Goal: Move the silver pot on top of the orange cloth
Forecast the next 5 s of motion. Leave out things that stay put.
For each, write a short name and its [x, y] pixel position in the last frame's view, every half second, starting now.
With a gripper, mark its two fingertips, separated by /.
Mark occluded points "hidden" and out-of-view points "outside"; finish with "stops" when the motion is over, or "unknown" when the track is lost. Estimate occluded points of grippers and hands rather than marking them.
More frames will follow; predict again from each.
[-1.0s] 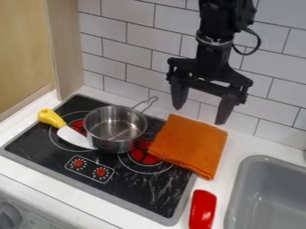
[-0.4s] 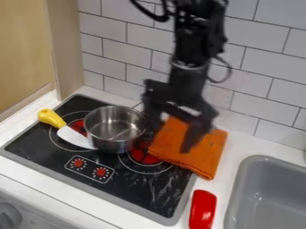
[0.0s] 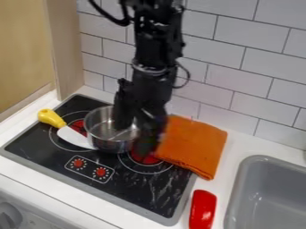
silver pot: [116, 128] [116, 128] [115, 128] [110, 125] [94, 113] [130, 106] [153, 117] [176, 129] [195, 137] stops
toy knife with yellow handle: [66, 130] [66, 130] [66, 130] [64, 131] [60, 133] stops
black robot gripper: [120, 129]/[141, 156] [114, 131]/[123, 158] [109, 138]/[116, 161] [108, 141]/[112, 158] [103, 131]/[106, 141] [150, 126]/[157, 131] [175, 134]/[182, 139] [200, 142]/[207, 148] [219, 147]/[229, 153] [201, 130]/[232, 140] [187, 102]/[225, 120]

